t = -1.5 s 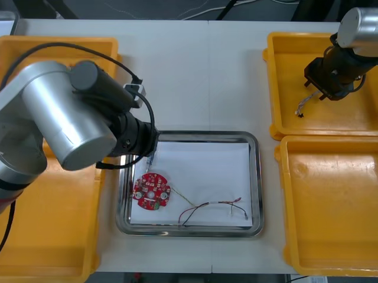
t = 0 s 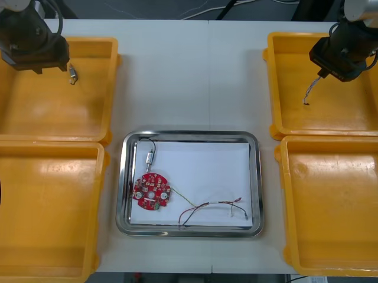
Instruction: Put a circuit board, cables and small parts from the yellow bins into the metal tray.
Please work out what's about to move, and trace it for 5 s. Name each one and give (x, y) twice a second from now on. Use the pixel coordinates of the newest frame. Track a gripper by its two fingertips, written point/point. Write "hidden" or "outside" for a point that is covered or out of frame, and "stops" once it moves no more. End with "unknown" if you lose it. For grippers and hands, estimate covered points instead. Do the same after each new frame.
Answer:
blue and white twisted cable: (320, 80) (338, 84) (356, 88) (356, 96) (327, 109) (281, 134) (241, 154) (220, 160) (217, 163) (215, 167) (215, 168)
left gripper: (40, 73)/(64, 71) (45, 67)/(68, 64) (50, 62)/(72, 58) (55, 60)/(75, 56) (59, 66)/(76, 61) (65, 71)/(81, 66) (67, 72)/(82, 68) (67, 73)/(81, 69) (66, 75)/(81, 72) (68, 77)/(78, 74) (68, 77)/(75, 76)
right gripper: (319, 74)/(324, 78) (336, 78)/(342, 81) (354, 82)/(360, 84) (353, 91)/(357, 93) (326, 107)/(325, 112) (282, 132)/(279, 138) (242, 153)/(240, 158) (219, 159)/(218, 164) (215, 162)/(214, 167) (214, 163)/(213, 176) (226, 147)/(224, 158)

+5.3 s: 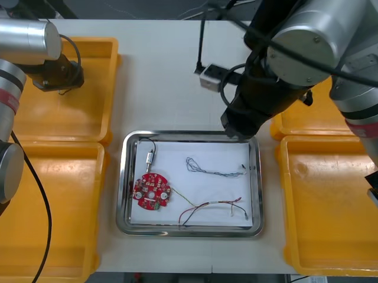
small silver part with black wire: (68, 83) (61, 83) (60, 89) (79, 104) (114, 124) hidden hidden hidden hidden hidden hidden
left gripper: (67, 80)/(74, 80) (62, 80)/(69, 80) (62, 85)/(68, 86) (82, 100)/(88, 102) (118, 119)/(123, 123) (143, 138)/(148, 141) (157, 149)/(163, 152) (161, 153)/(166, 156) (163, 155)/(168, 158) stops
right gripper: (227, 123)/(229, 137) (269, 102)/(266, 120) (317, 89)/(309, 111) (358, 94)/(347, 117) (372, 104)/(360, 129) (373, 119)/(363, 142) (366, 126)/(357, 147) (359, 128)/(350, 149) stops

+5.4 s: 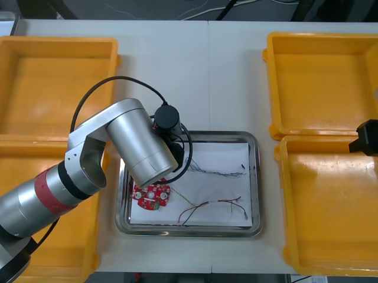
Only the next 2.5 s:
left gripper: (159, 154)/(171, 160) (148, 144)/(162, 154) (104, 125)/(118, 139) (52, 118)/(65, 133) (36, 117)/(46, 133) (35, 117)/(44, 134)

